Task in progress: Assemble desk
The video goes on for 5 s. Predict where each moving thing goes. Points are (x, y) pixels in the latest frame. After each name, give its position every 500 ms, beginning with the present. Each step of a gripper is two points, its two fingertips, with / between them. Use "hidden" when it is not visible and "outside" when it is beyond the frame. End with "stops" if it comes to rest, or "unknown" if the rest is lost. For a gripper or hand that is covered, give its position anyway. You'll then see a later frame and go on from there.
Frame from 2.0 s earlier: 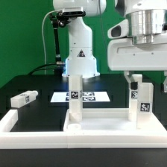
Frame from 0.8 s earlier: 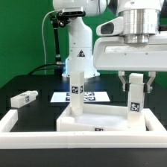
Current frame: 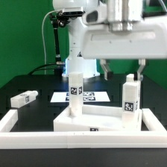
white desk leg: (24, 99) (24, 99) (24, 99) (24, 99) (24, 99) (24, 99) (24, 99) (24, 99) (24, 99) (25, 99) (28, 99)
robot gripper: (110, 79)/(136, 80) (84, 55)/(114, 54) (79, 58)/(109, 57) (48, 62)/(79, 61) (38, 67)/(70, 65) (11, 76)/(37, 74) (9, 84)/(33, 83) (13, 91)/(36, 91) (3, 97)/(23, 97) (11, 100)/(29, 102) (17, 100)/(26, 102)

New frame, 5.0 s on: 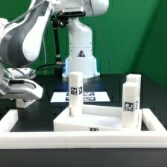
white desk leg: (28, 99) (28, 99) (25, 90) (21, 82) (23, 74) (33, 68) (54, 73) (65, 85) (58, 86) (62, 92) (67, 99)
robot gripper: (17, 100)/(26, 102) (17, 100)/(26, 102) (13, 88)/(23, 89) (7, 77)/(20, 77) (11, 63)/(25, 63) (22, 50)/(38, 51) (46, 52)/(61, 52) (58, 63)/(73, 65) (51, 64)/(67, 66) (56, 72)/(71, 74) (61, 79)/(76, 81)

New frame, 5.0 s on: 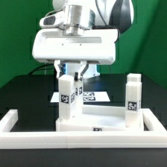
white desk top: (102, 121) (103, 121) (103, 121) (103, 121) (103, 121) (103, 121) (103, 121) (103, 121) (102, 121) (105, 121) (106, 121)
white desk leg: (67, 99) (69, 99) (69, 99) (69, 99) (70, 98) (69, 97) (69, 97) (69, 97) (70, 98) (74, 101) (75, 103)
white desk leg: (133, 105) (135, 104) (135, 104) (135, 104) (135, 104) (135, 104) (135, 104) (135, 104) (134, 104) (140, 103) (142, 103)
white desk leg: (76, 92) (76, 92) (76, 92) (76, 92) (76, 92) (76, 92) (76, 92) (76, 92) (76, 92) (75, 93) (72, 95)
white desk leg: (134, 95) (134, 94) (134, 94) (134, 94) (134, 94) (134, 94) (134, 94) (134, 94) (134, 95) (133, 94) (130, 93)
robot gripper: (61, 79)/(76, 81) (62, 79)/(80, 80) (57, 80)/(85, 80) (56, 79)/(85, 80) (53, 76)/(80, 77) (56, 76)/(83, 76) (58, 82)/(83, 83) (60, 83)/(79, 84) (64, 83)/(75, 86) (72, 83)/(73, 88) (79, 83)/(73, 89)

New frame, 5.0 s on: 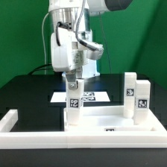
white desk top: (106, 121) (106, 121) (106, 121) (106, 121) (106, 122) (106, 122) (106, 122) (106, 122) (108, 123) (111, 124) (111, 124)
white desk leg: (75, 103) (75, 103) (75, 103) (75, 103) (75, 104) (74, 105) (74, 105) (74, 105) (73, 105) (73, 106) (75, 107)
white desk leg: (142, 103) (142, 103) (142, 103) (142, 103) (142, 103) (142, 103) (142, 103) (142, 103) (143, 104) (145, 106) (145, 106)
white desk leg: (72, 95) (72, 95) (72, 95) (72, 95) (71, 96) (71, 96) (71, 96) (71, 96) (73, 96) (76, 96) (75, 96)
white desk leg: (130, 93) (130, 93) (130, 93) (130, 93) (129, 93) (129, 94) (129, 94) (129, 94) (132, 94) (135, 95) (134, 95)
robot gripper: (79, 83)/(73, 89) (73, 84)/(83, 90) (67, 86)/(89, 90) (67, 88)/(87, 90) (70, 87)/(80, 91) (73, 88)/(74, 93) (67, 88)/(80, 94) (62, 89)/(87, 92) (64, 89)/(85, 92) (67, 88)/(81, 91) (74, 89)/(79, 94)

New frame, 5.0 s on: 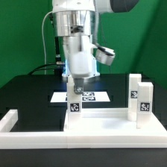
robot gripper: (74, 89)/(79, 94) (82, 89)/(76, 95) (72, 89)/(85, 96) (61, 89)/(89, 91) (64, 90)/(82, 91) (65, 89)/(76, 93) (70, 88)/(70, 93) (72, 88)/(68, 93) (68, 89)/(78, 95) (65, 91)/(90, 96) (65, 93)/(86, 96)

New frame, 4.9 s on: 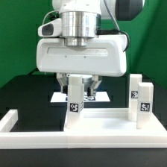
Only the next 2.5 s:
robot gripper: (65, 93)/(89, 96) (64, 93)/(75, 97) (68, 92)/(67, 97) (71, 91)/(64, 97) (74, 89)/(61, 95) (76, 86)/(60, 93)

